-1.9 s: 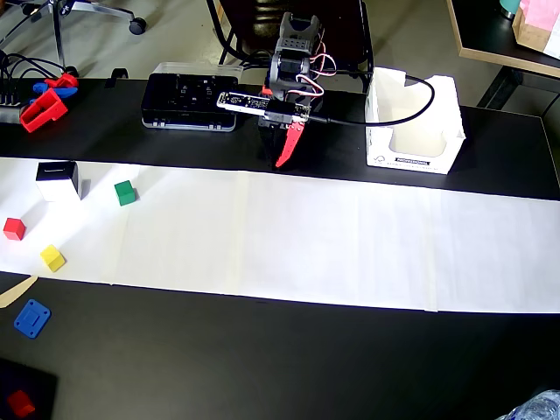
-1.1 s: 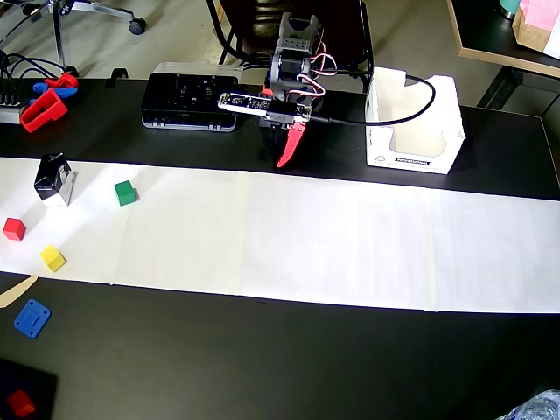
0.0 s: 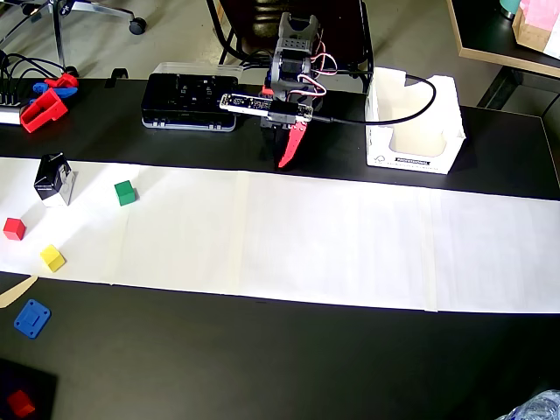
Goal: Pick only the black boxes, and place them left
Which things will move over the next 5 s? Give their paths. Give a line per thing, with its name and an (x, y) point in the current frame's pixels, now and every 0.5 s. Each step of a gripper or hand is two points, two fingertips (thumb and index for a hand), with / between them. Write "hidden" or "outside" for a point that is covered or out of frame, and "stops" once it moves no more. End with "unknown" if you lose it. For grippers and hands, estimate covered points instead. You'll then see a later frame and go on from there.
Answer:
black and white box: (54, 180) (54, 180) (54, 180) (54, 180) (54, 180) (54, 180) (54, 180) (63, 180) (79, 180) (96, 181) (116, 184)
green cube: (125, 192) (125, 192) (125, 192) (125, 192) (125, 192) (125, 192) (125, 192) (134, 193) (151, 194) (171, 194) (192, 197)
red cube: (14, 229) (14, 229) (14, 229) (14, 229) (14, 229) (14, 229) (14, 229) (22, 229) (38, 230) (55, 232) (74, 235)
yellow cube: (53, 258) (53, 258) (53, 258) (53, 258) (53, 258) (53, 258) (53, 258) (61, 259) (78, 260) (98, 261) (119, 265)
yellow cube: hidden hidden hidden hidden hidden hidden hidden hidden hidden (7, 227) (21, 230)
gripper: (277, 166)/(277, 166) (277, 160)/(309, 165) (276, 150)/(312, 154) (276, 151)/(312, 156) (276, 151)/(312, 156) (276, 151)/(312, 155) (276, 146)/(313, 150) stops

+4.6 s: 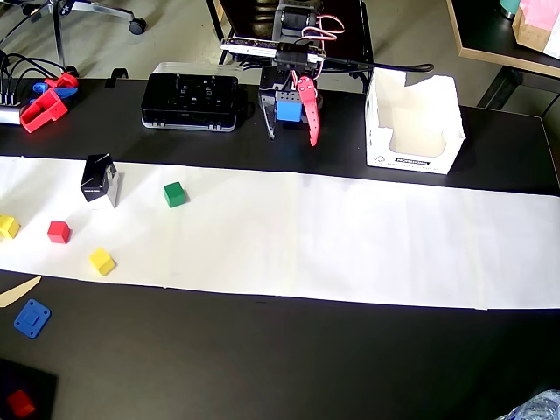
black and white box: (100, 181) (120, 185) (139, 189) (160, 194) (184, 200) (209, 205) (226, 208) (232, 210) stops
black and white box: hidden hidden hidden (29, 238) (50, 246) (72, 252) (87, 255) (93, 256) stops
black and white box: hidden hidden hidden hidden (3, 192) (15, 195) (27, 197) (32, 197) stops
green cube: (175, 194) (196, 198) (217, 202) (238, 207) (264, 214) (288, 219) (305, 222) (312, 223) stops
red cube: (59, 232) (78, 236) (98, 241) (118, 247) (142, 254) (166, 260) (183, 263) (189, 264) stops
yellow cube: (101, 262) (123, 266) (145, 271) (168, 277) (193, 285) (219, 291) (237, 295) (244, 297) stops
yellow cube: (7, 227) (25, 231) (43, 235) (61, 241) (82, 249) (105, 254) (121, 257) (127, 259) stops
white paper strip: (280, 234) (280, 237) (280, 239) (280, 243) (280, 248) (280, 252) stops
hand on the left: outside outside outside outside outside (6, 238)/(29, 254) (14, 241)/(39, 256) outside outside (539, 303)/(524, 315) (539, 303)/(524, 315)
gripper: (276, 146)/(313, 150) (276, 142)/(313, 146) (276, 138)/(314, 143) (262, 142)/(300, 149) (261, 134)/(301, 141) (246, 139)/(285, 149) (244, 141)/(284, 150) (243, 147)/(283, 156) (218, 164)/(255, 175) (193, 174)/(230, 181) (205, 180)/(261, 188)

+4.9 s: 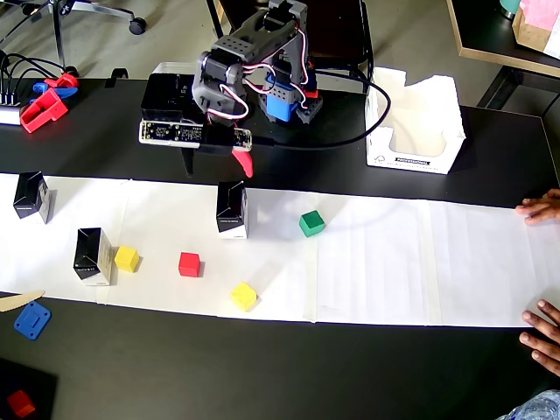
black and white box: (232, 210) (232, 205) (232, 199) (246, 190) (314, 167) (382, 144) (436, 125) stops
black and white box: (93, 256) (96, 257) (100, 257) (105, 257) (116, 259) (128, 260) (139, 261) (148, 262) (158, 264) (168, 264) (179, 265)
black and white box: (32, 198) (35, 198) (37, 198) (41, 198) (51, 199) (61, 200) (71, 201) (80, 202) (88, 202) (98, 203) (107, 203)
green cube: (312, 223) (315, 224) (318, 224) (323, 225) (335, 226) (347, 227) (358, 229) (367, 229) (376, 230) (386, 231) (396, 232)
red cube: (189, 264) (192, 265) (196, 265) (201, 266) (213, 267) (226, 269) (237, 270) (247, 271) (258, 271) (268, 272) (279, 273)
yellow cube: (244, 297) (248, 297) (251, 297) (256, 298) (269, 299) (281, 300) (293, 301) (303, 302) (314, 303) (325, 303) (336, 304)
yellow cube: (127, 259) (130, 259) (133, 260) (138, 260) (150, 261) (161, 262) (173, 264) (182, 264) (192, 265) (203, 266) (213, 267)
hand on the right: (527, 221)/(516, 210) (530, 224)/(520, 213) (533, 226)/(523, 215) (536, 229)/(526, 218) (537, 233)/(528, 223) (538, 238)/(529, 229) (539, 243)/(530, 233) (537, 244)/(528, 234) (536, 246)/(527, 235) (538, 244)/(529, 234) (540, 243)/(532, 233)
gripper: (198, 178)/(253, 186) (214, 207)/(268, 214) (219, 216)/(238, 219) (238, 187)/(258, 191) (371, 156)/(391, 155) (432, 105)/(450, 100) (423, 108)/(458, 101) (404, 142)/(445, 126) (304, 169)/(359, 165) (232, 196)/(290, 203) (181, 209)/(239, 218)

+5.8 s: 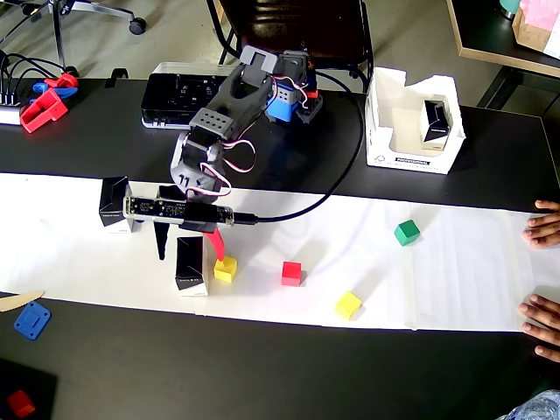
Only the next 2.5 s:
black and white box: (193, 266) (176, 269) (205, 226) (307, 175) (402, 120) (418, 91)
black and white box: (116, 205) (123, 205) (128, 206) (136, 207) (143, 208) (147, 208)
green cube: (407, 233) (413, 233) (417, 234) (426, 235) (433, 236) (436, 236)
red cube: (291, 274) (297, 274) (304, 275) (313, 276) (321, 277) (324, 277)
yellow cube: (348, 305) (354, 306) (361, 307) (370, 307) (377, 308) (381, 309)
yellow cube: (225, 269) (232, 269) (237, 270) (247, 271) (254, 272) (258, 272)
gripper: (169, 257)/(224, 267) (168, 275)/(186, 279) (202, 231)/(220, 235) (295, 191)/(314, 192) (420, 118)/(437, 111) (403, 104)/(424, 98)

